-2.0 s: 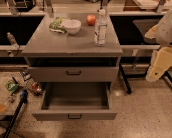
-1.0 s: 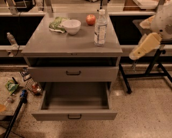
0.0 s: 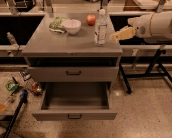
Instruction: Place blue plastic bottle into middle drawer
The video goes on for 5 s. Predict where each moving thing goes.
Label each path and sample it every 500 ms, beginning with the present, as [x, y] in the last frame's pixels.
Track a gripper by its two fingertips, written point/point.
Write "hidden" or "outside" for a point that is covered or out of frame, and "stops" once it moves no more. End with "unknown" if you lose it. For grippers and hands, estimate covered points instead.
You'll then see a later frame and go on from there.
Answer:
clear plastic bottle with white cap: [101, 29] [101, 29] [101, 29] [101, 29] [103, 29] [104, 29] [106, 29] [107, 40] [105, 51] [102, 60] [99, 70]
robot gripper with yellow fingers: [111, 38]/[128, 21] [109, 37]/[126, 20] [104, 36]/[121, 20] [100, 35]/[116, 21] [100, 34]/[111, 23] [99, 33]/[106, 25] [101, 34]/[107, 26] [101, 46]/[107, 38] [99, 56]/[105, 48] [97, 66]/[103, 58] [95, 75]/[100, 67]

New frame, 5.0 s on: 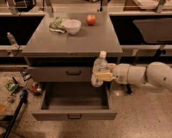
clear plastic bottle with white cap: [99, 70] [90, 82] [87, 86] [85, 89] [81, 93] [76, 94] [72, 96] [71, 98] [71, 100] stops
robot gripper with yellow fingers: [95, 75]/[100, 67] [86, 87]/[91, 78] [83, 91]/[88, 82] [81, 94]/[86, 85] [78, 98]/[82, 89] [74, 99]/[78, 91] [69, 101]/[73, 92] [68, 103]/[72, 92] [66, 106]/[73, 92] [69, 107]/[78, 90] [77, 103]/[82, 94]

